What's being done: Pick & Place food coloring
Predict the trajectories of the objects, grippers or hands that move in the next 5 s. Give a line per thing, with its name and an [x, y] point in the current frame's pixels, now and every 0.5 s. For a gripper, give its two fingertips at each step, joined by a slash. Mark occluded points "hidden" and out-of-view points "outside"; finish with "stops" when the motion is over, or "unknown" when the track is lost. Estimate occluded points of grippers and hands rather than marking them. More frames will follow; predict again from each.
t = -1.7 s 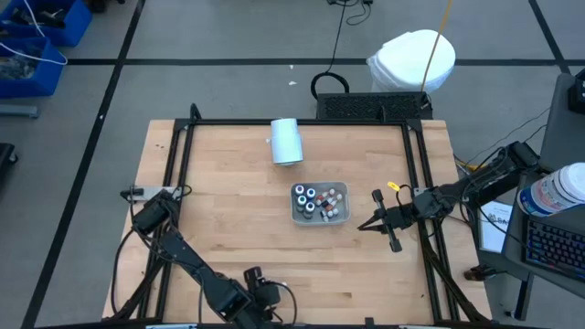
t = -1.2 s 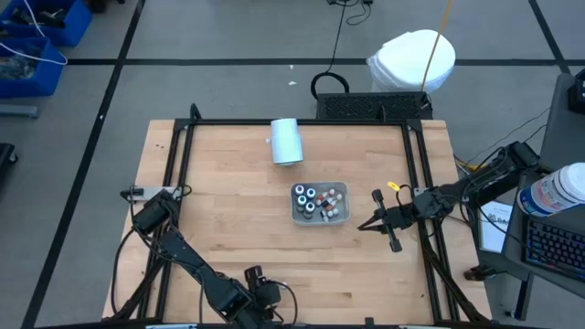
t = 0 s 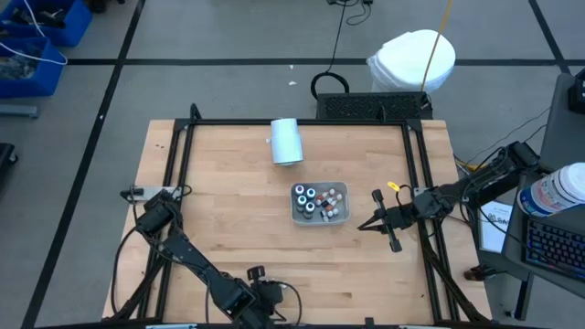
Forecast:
robot's left gripper: [275, 292]/[276, 302] [275, 292]/[277, 302] [271, 297]/[272, 301] [310, 246]/[310, 252] [325, 188]/[325, 192] [332, 197]/[332, 201] [331, 194]/[330, 198] [331, 199]/[330, 204] [337, 191]/[335, 202] [261, 192]/[261, 194] [260, 234]/[260, 234]

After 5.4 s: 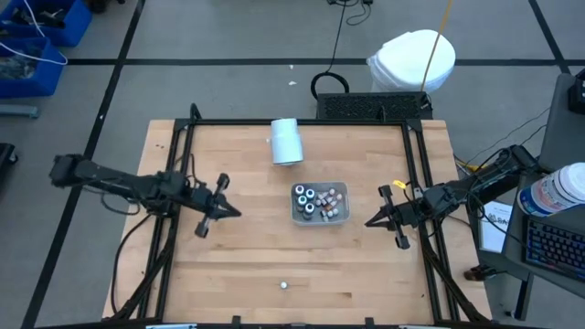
small food coloring bottle: [283, 285] [283, 285] [283, 285] [283, 285] [283, 285] [283, 285] [283, 285] [283, 285] [283, 285] [285, 280] [296, 261]
robot's left gripper: [243, 215]/[243, 215] [241, 214]/[241, 214] [232, 209]/[232, 209] [235, 207]/[234, 210] stops
robot's right gripper: [365, 225]/[365, 225] [363, 222]/[363, 222] [362, 223]/[362, 223] [354, 211]/[354, 211] [311, 257]/[311, 257] [284, 292]/[281, 286] [283, 293]/[279, 284] [284, 290]/[281, 283] [284, 287]/[281, 282] [281, 287]/[280, 284] [282, 282]/[280, 280]

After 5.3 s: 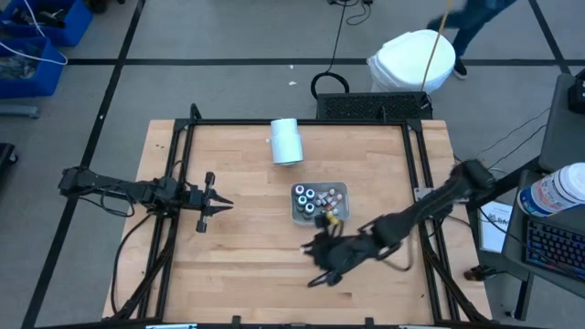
small food coloring bottle: [303, 249] [325, 215] [334, 200] stops
robot's right gripper: [302, 250]/[302, 247] [327, 206]/[328, 204] [329, 198]/[330, 196] [333, 199]/[334, 196] [334, 195]/[334, 193] [334, 193]/[335, 191] [334, 198]/[334, 195] [333, 197]/[334, 195] [333, 199]/[334, 194] [331, 197]/[333, 190] [350, 193]/[350, 192]

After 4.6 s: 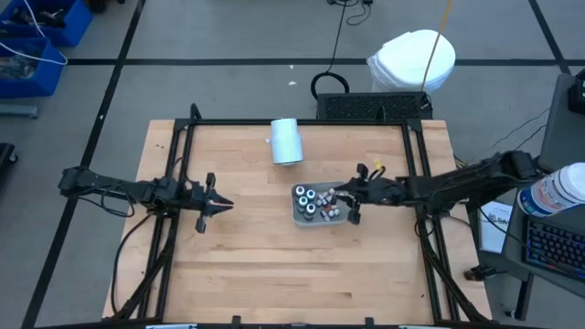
robot's left gripper: [235, 204]/[234, 208] [242, 202]/[242, 202] [270, 211]/[270, 211] [289, 215]/[289, 215] [291, 206]/[291, 206] [292, 203]/[292, 204] [294, 199]/[295, 199] [292, 201]/[292, 201] [282, 200]/[282, 200] [253, 202]/[253, 202] [245, 188]/[245, 188]
robot's right gripper: [332, 194]/[333, 189] [358, 192]/[358, 192] [368, 196]/[368, 196] [359, 201]/[359, 201] [351, 206]/[351, 206] [347, 209]/[347, 209] [346, 214]/[346, 214] [346, 214]/[346, 214] [354, 212]/[354, 212] [364, 208]/[364, 208] [371, 199]/[371, 199]

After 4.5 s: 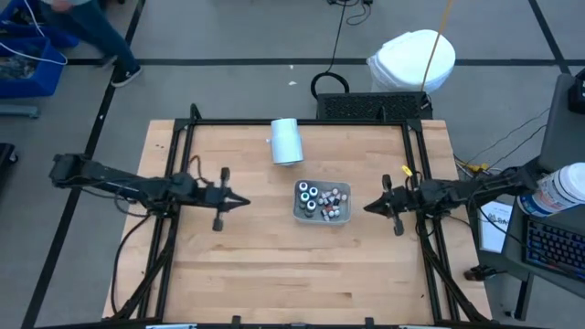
robot's left gripper: [253, 202]/[253, 202] [245, 188]/[245, 188] [235, 187]/[235, 187] [230, 192]/[230, 192] [229, 192]/[229, 192] [229, 187]/[229, 188] stops

